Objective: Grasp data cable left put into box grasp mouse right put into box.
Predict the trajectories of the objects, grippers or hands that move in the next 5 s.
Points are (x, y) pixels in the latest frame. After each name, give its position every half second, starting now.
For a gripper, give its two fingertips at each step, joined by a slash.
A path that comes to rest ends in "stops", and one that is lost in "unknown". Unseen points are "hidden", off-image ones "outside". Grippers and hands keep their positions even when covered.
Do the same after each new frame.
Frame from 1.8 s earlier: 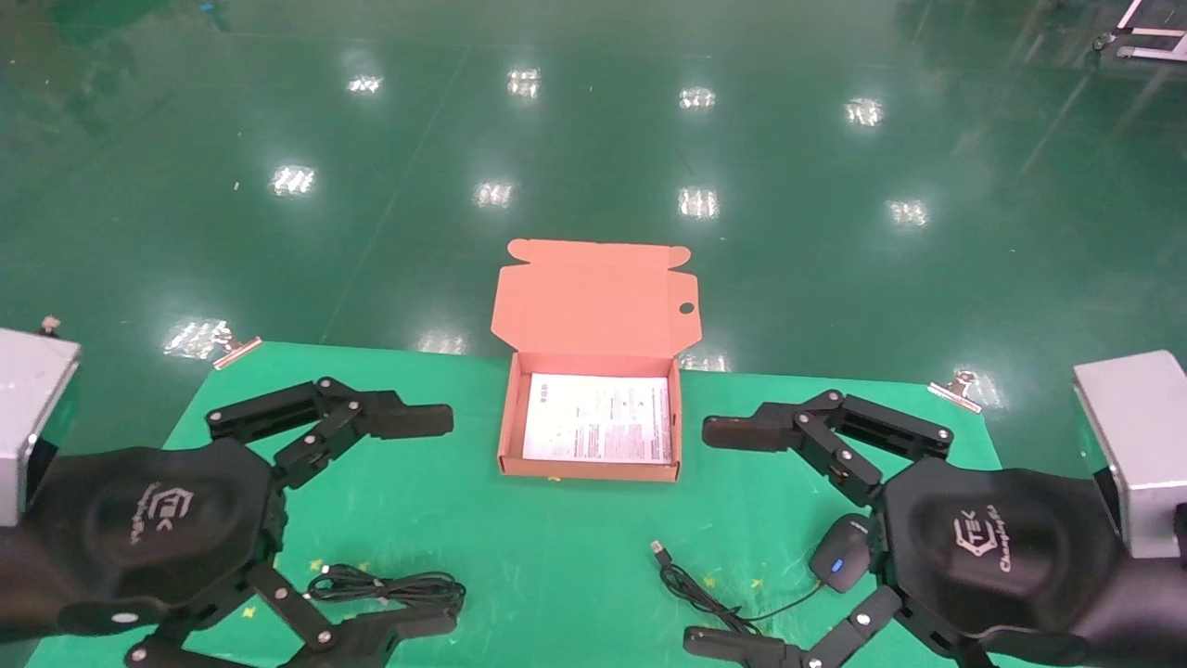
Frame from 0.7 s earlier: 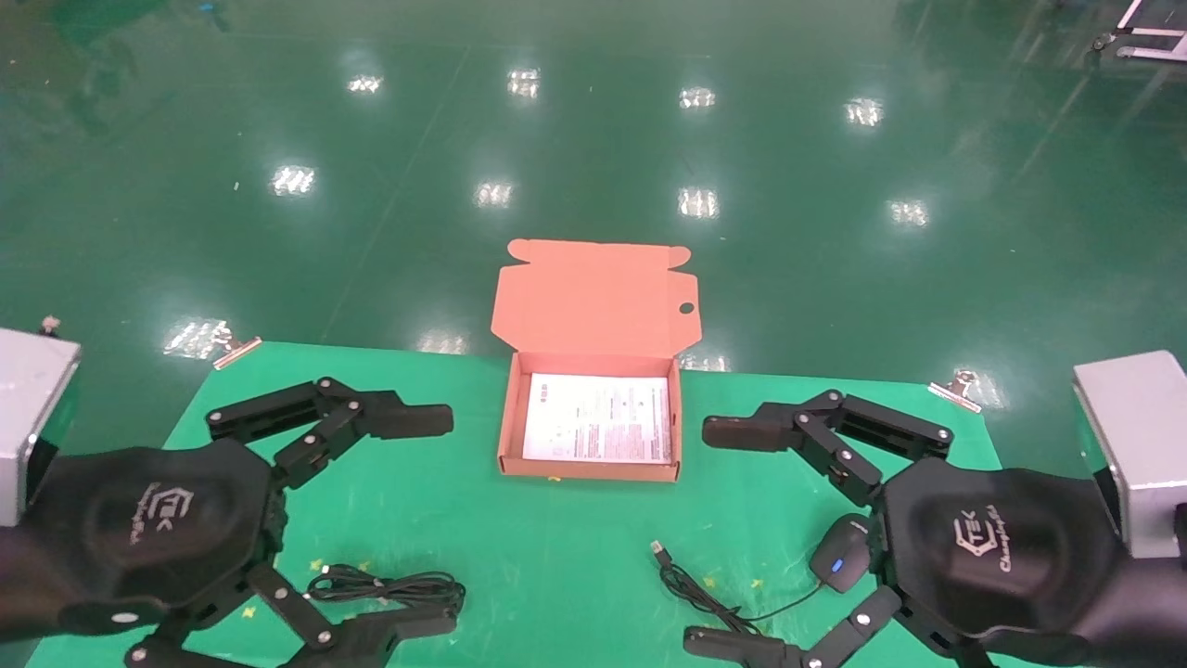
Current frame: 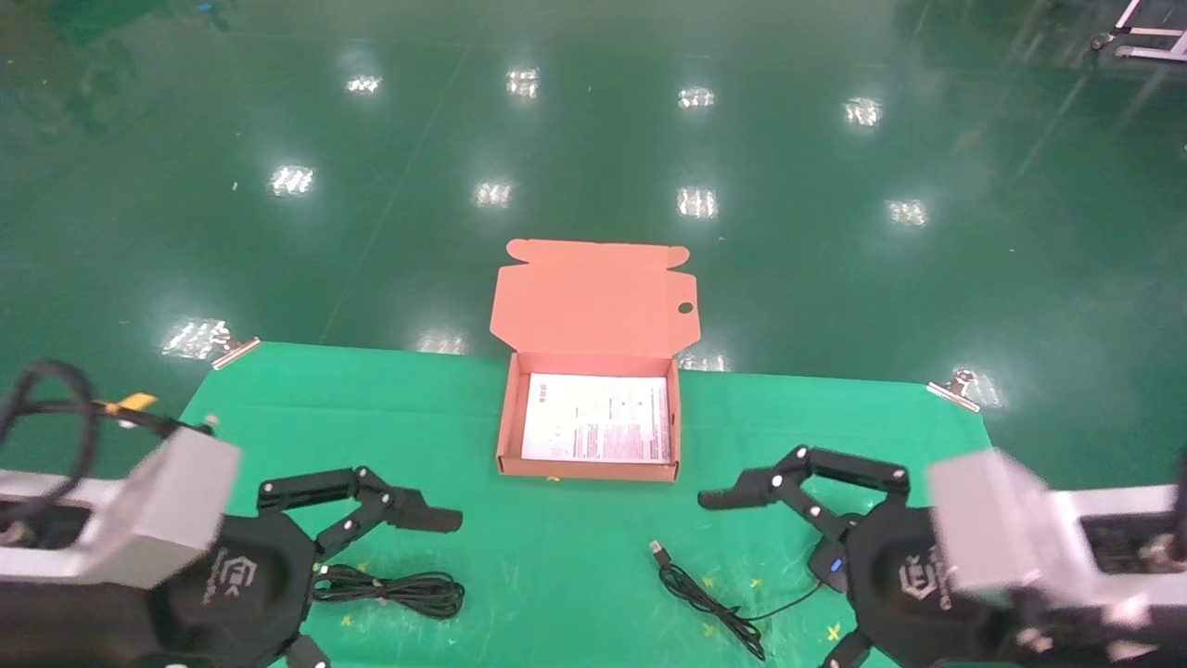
black bundled data cable: (388, 590) (388, 590) (388, 590) (388, 590) (388, 590) (388, 590) (388, 590) (388, 590) (388, 590) (389, 592) (375, 506)
black wired mouse: (844, 553) (844, 553) (844, 553) (844, 553) (844, 553) (844, 553) (844, 553) (844, 553) (844, 553) (844, 553) (794, 465)
robot's left gripper: outside/(455, 533) outside/(440, 599) outside/(387, 611) outside/(375, 600) outside/(375, 594) (373, 655)/(373, 579) (371, 642)/(371, 569) (366, 645)/(369, 573) (368, 641)/(370, 576) (372, 630)/(373, 588) (365, 609)/(366, 596)
robot's right gripper: (718, 666)/(713, 516) outside/(733, 595) outside/(784, 616) outside/(791, 596) (806, 666)/(778, 583) outside/(745, 587) outside/(726, 590) (738, 665)/(730, 590) (737, 661)/(730, 594) (733, 648)/(729, 606) (734, 621)/(733, 610)

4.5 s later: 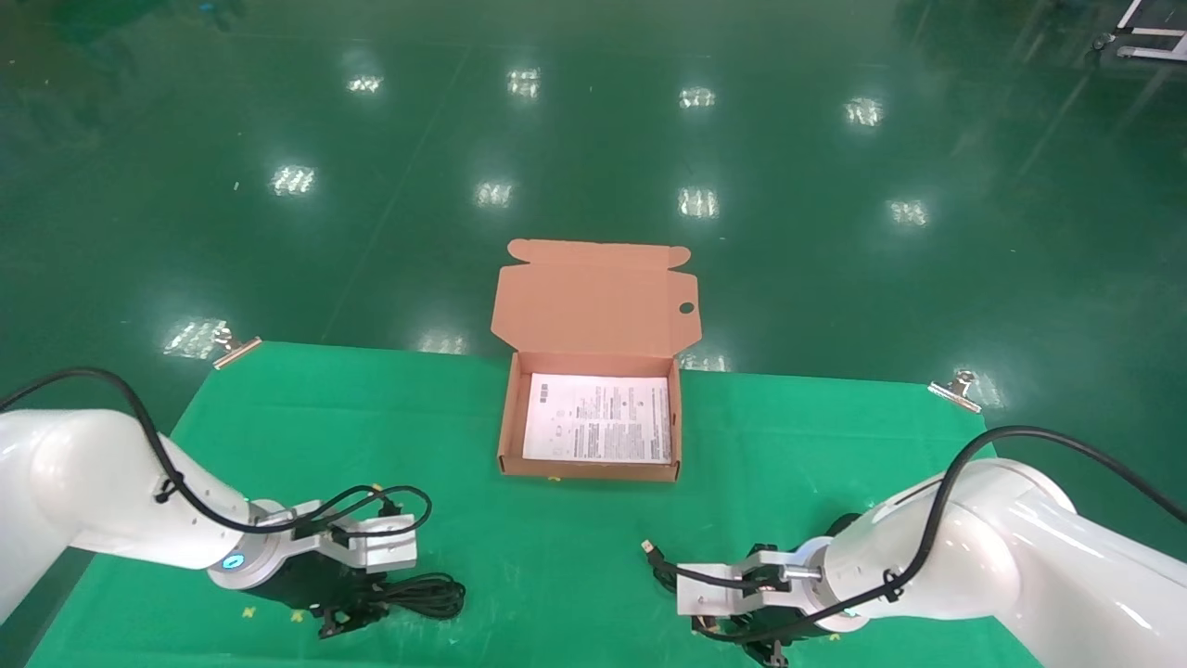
black bundled data cable: (389, 592) (375, 506) (360, 420) (345, 334) (357, 288) (370, 241) (343, 235) (324, 243) stops
black wired mouse: (844, 553) (794, 465) (745, 377) (695, 289) (651, 282) (607, 274) (591, 304) (576, 370) (569, 407) (575, 417) (584, 413)
robot's left gripper: (372, 630)/(373, 588) (365, 609)/(366, 596) (323, 510)/(324, 500) (336, 366)/(336, 356) (382, 259)/(381, 249) (382, 237)/(381, 227) (322, 263)/(320, 254) (306, 269)/(304, 260) stops
robot's right gripper: (733, 648)/(729, 606) (734, 621)/(733, 610) (765, 459)/(765, 453) (693, 265)/(693, 259) (598, 152)/(600, 145) (559, 125)/(560, 118) (556, 219)/(556, 212) (544, 320)/(544, 314) (530, 358)/(530, 352) (584, 395)/(585, 390) (592, 432)/(593, 427)

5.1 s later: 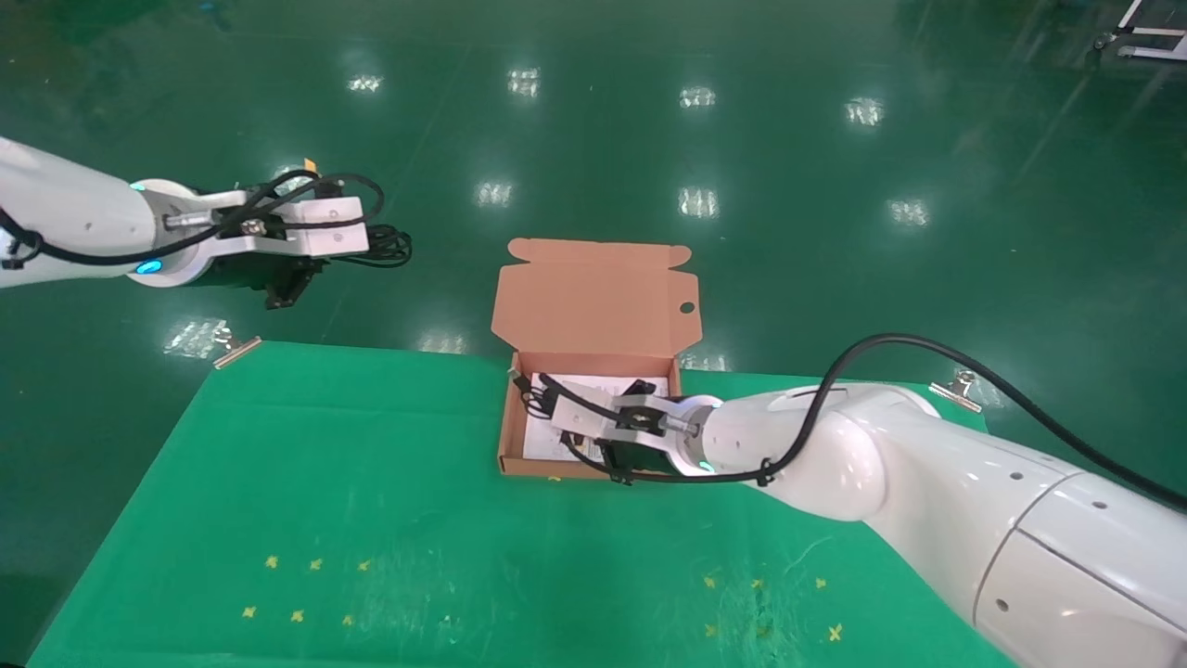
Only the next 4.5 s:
black bundled data cable: (325, 243) (328, 244) (332, 246) (336, 247) (459, 306) (511, 350) (544, 391) (578, 432) (584, 440) (584, 440)
black wired mouse: (586, 412) (587, 411) (589, 411) (590, 410) (591, 410) (593, 405) (595, 399) (597, 393) stops
robot's left gripper: (306, 269)/(304, 260) (306, 269)/(304, 260) (306, 269)/(304, 260) (327, 280)/(326, 270) (428, 320)/(427, 311) (531, 363)/(531, 355) (570, 402)/(570, 394) (572, 408)/(572, 395) (557, 367)/(556, 336) (513, 265)/(494, 206)
robot's right gripper: (594, 434)/(595, 429) (622, 409)/(622, 404) (623, 407)/(623, 400) (626, 403)/(625, 384) (673, 338)/(675, 293) (795, 305)/(805, 236) (848, 302)/(862, 225) (850, 302)/(864, 225) (853, 274)/(869, 195) (849, 245)/(861, 159)

